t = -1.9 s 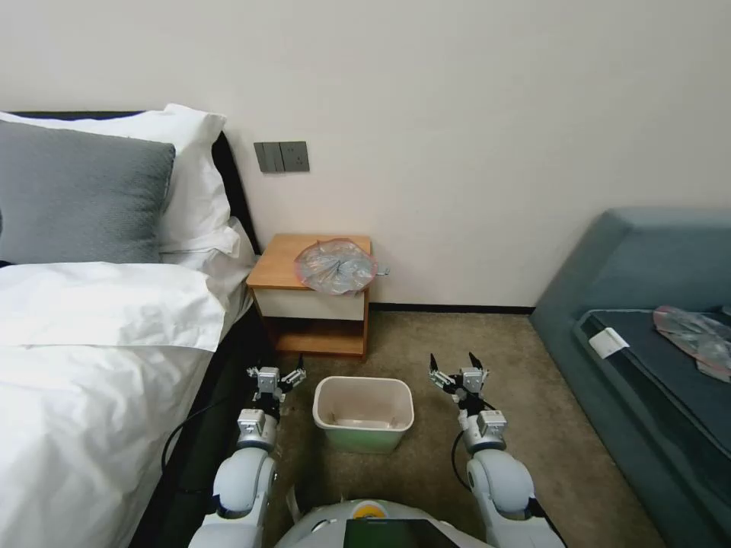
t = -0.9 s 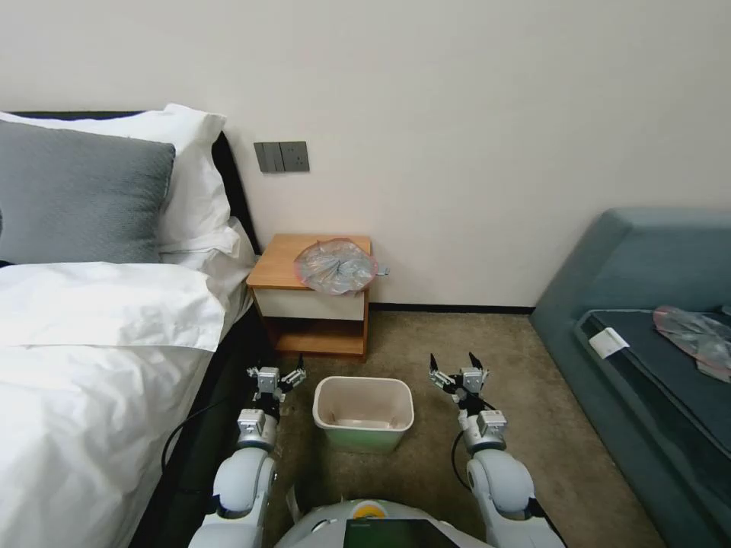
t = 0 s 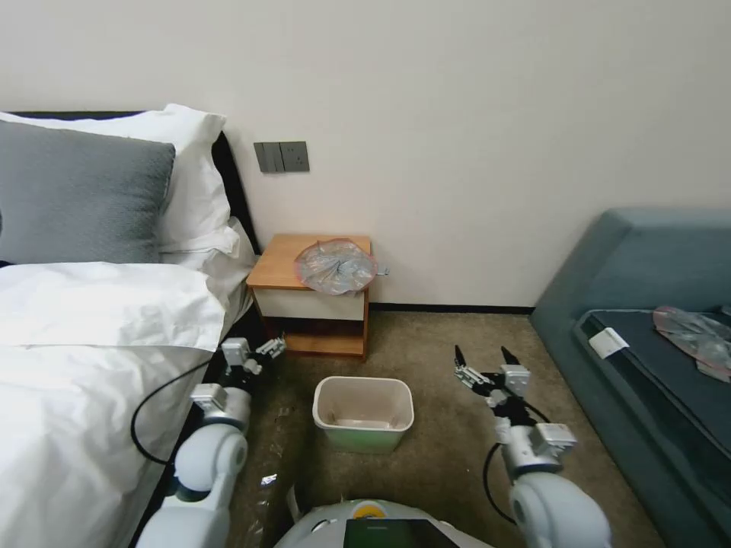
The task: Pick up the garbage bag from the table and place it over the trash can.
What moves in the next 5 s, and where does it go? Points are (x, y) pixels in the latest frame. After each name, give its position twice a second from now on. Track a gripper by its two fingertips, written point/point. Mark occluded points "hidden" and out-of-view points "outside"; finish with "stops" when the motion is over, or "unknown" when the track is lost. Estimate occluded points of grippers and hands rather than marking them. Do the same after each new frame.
gray garbage bag with red rim: (337, 266) (337, 266) (337, 266) (337, 266) (337, 266) (337, 266) (337, 266) (337, 266) (336, 276) (330, 303) (331, 369)
robot's left gripper: (244, 323)/(283, 320) (254, 326)/(290, 323) (249, 328)/(285, 325) (253, 334)/(289, 332) (258, 338)/(293, 336) (259, 340)/(294, 337) (260, 339)/(296, 337) (261, 339)/(296, 337) (244, 338)/(279, 333) (237, 333)/(272, 326) (232, 327)/(267, 318)
robot's right gripper: (502, 348)/(456, 347) (488, 348)/(447, 348) (458, 308)/(422, 314) (426, 277)/(403, 303) (401, 258)/(387, 284) (390, 256)/(380, 279) (383, 264)/(380, 273) (382, 266)/(382, 267) (383, 270)/(383, 271) (382, 302)/(382, 302) (375, 349)/(375, 349)

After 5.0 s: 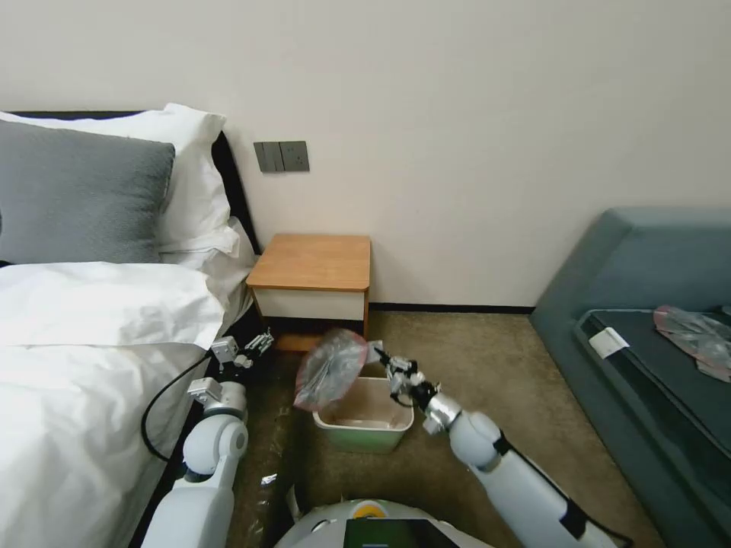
gray garbage bag with red rim: (331, 369) (332, 387) (332, 400) (332, 408) (333, 409) (337, 408) (339, 408) (340, 407) (341, 407) (340, 408) (336, 403)
robot's left gripper: (232, 327)/(267, 318) (238, 326)/(273, 318) (243, 326)/(278, 319) (246, 329)/(281, 322) (249, 332)/(285, 329) (283, 338)/(318, 338) (304, 378)/(338, 379) (297, 388)/(329, 386) (302, 394)/(328, 392) (314, 399)/(321, 398) (311, 392)/(314, 392)
robot's right gripper: (375, 349)/(375, 349) (381, 375)/(380, 375) (384, 384)/(384, 385) (394, 382)/(389, 394) (425, 364)/(409, 396) (438, 351)/(417, 385) (440, 347)/(416, 381) stops

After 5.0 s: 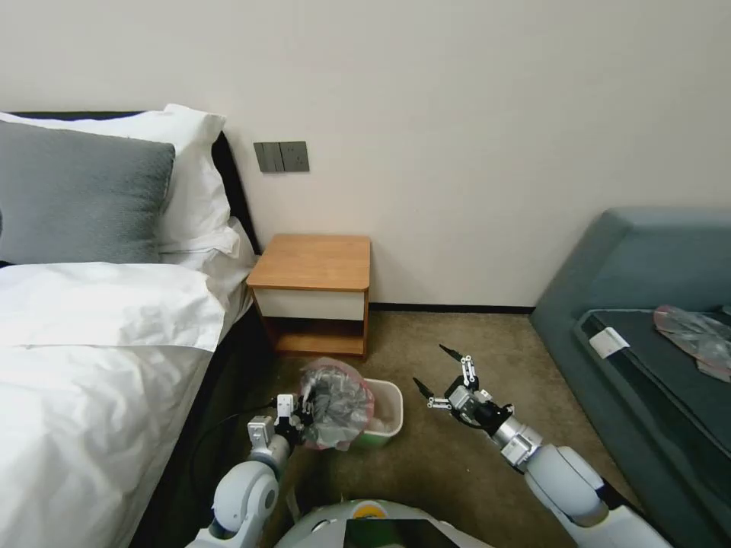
gray garbage bag with red rim: (336, 403) (326, 376) (327, 373) (328, 371) (331, 372) (337, 373) (347, 368) (350, 363) (344, 358) (337, 353) (327, 341)
green and cream trash can: (355, 410) (347, 373) (351, 370) (353, 369) (355, 369) (356, 372) (354, 370) (350, 367) (343, 361) (335, 355) (326, 345)
robot's left gripper: (311, 392)/(314, 392) (301, 361)/(304, 361) (304, 353)/(307, 353) (305, 354)/(309, 354) (307, 355)/(310, 354) (307, 355)/(311, 355) (310, 349)/(314, 350) (298, 338)/(302, 339) (290, 337)/(293, 337) (281, 339)/(284, 339) (273, 336)/(276, 335)
robot's right gripper: (440, 347)/(414, 379) (398, 333)/(362, 358) (376, 331)/(347, 354) (361, 331)/(342, 348) (352, 338)/(348, 341) (361, 328)/(361, 328) (384, 319)/(384, 319) (403, 328)/(403, 328) (414, 338)/(402, 347) (440, 315)/(406, 336) (382, 374)/(351, 375)

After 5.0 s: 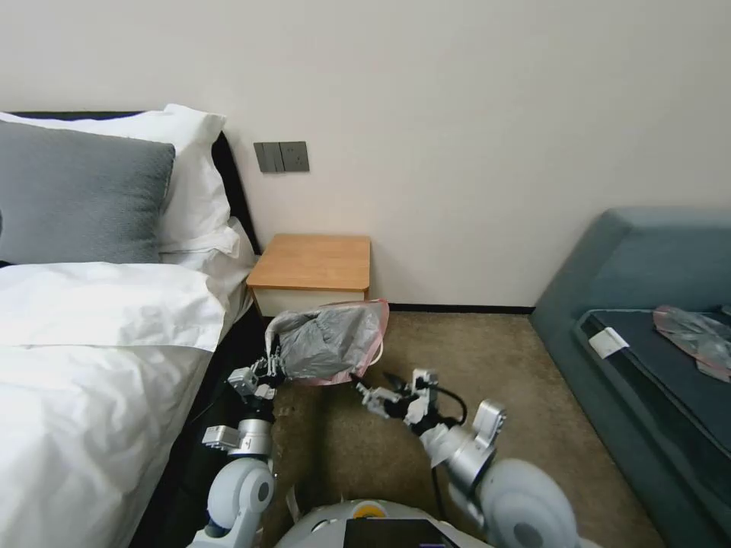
robot's right gripper: (382, 374)/(351, 375) (362, 368)/(338, 369) (366, 373)/(341, 375) (361, 371)/(345, 372) (364, 368)/(348, 369) (358, 369)/(358, 369) (365, 374)/(365, 374) (378, 374)/(378, 374) (407, 328)/(399, 327) (399, 323)/(382, 314) (391, 321)/(378, 313)

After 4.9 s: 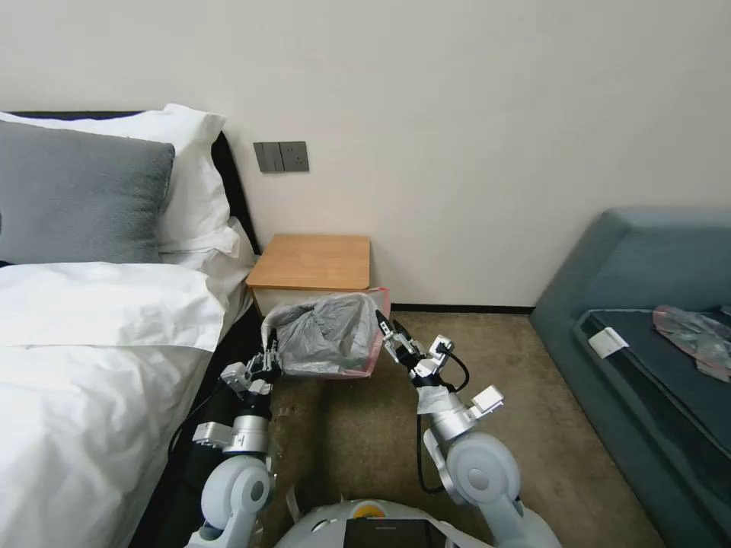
gray garbage bag with red rim: (327, 334) (327, 334) (327, 332) (329, 328) (328, 332) (326, 337) (330, 344) (342, 354) (346, 353) (352, 354) (360, 357)
green and cream trash can: (323, 337) (323, 337) (323, 334) (326, 330) (326, 334) (326, 339) (330, 346) (342, 356) (346, 355) (352, 356) (359, 359)
robot's left gripper: (270, 331)/(273, 330) (270, 331)/(273, 330) (271, 331)/(273, 330) (271, 327)/(274, 326) (291, 330)/(292, 328) (289, 331)/(291, 330) (274, 343)/(277, 342) (293, 332)/(297, 332) (302, 329)/(306, 329) (308, 326)/(311, 327) (315, 327)/(319, 328)
robot's right gripper: (395, 322)/(378, 313) (385, 317)/(380, 314) (384, 314)/(384, 314) (388, 321)/(388, 321) (399, 333)/(399, 333) (408, 335)/(403, 335) (450, 329)/(420, 338) (384, 332)/(372, 346) (368, 342)/(368, 342) (352, 344)/(352, 345) (337, 356)/(337, 357)

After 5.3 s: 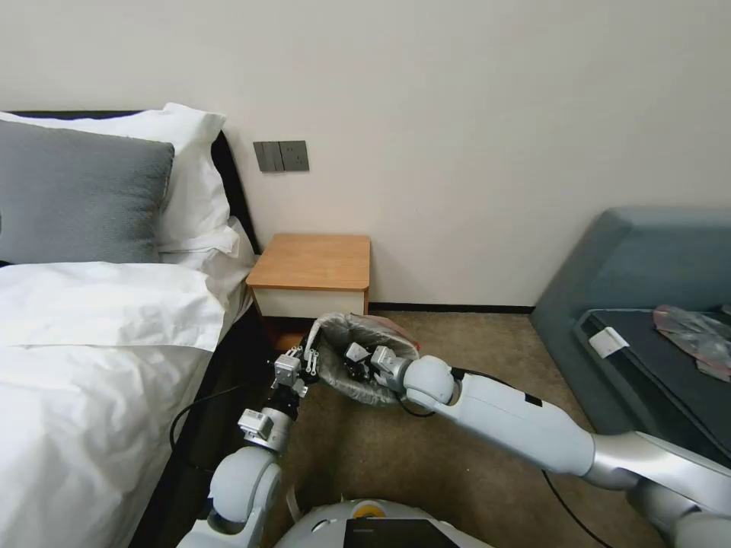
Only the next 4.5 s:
gray garbage bag with red rim: (361, 359) (357, 359) (353, 376) (360, 394) (362, 401) (362, 407) (362, 414) stops
green and cream trash can: (360, 360) (356, 362) (353, 379) (360, 399) (362, 408) (362, 413) stops
robot's left gripper: (316, 328)/(320, 329) (307, 333)/(311, 334) (306, 361)/(309, 361) (314, 379)/(317, 378) (319, 387)/(322, 387) (317, 391)/(321, 390) (307, 393)/(327, 387) (284, 385)/(319, 378) (281, 363)/(314, 366) (281, 364)/(314, 366)
robot's right gripper: (337, 358)/(337, 358) (352, 342)/(352, 342) (371, 321)/(362, 328) (434, 316)/(403, 323) (443, 312)/(405, 316) (441, 308)/(402, 312) (439, 307)/(400, 312) (439, 309)/(401, 313) (446, 364)/(407, 367) (446, 363)/(407, 366)

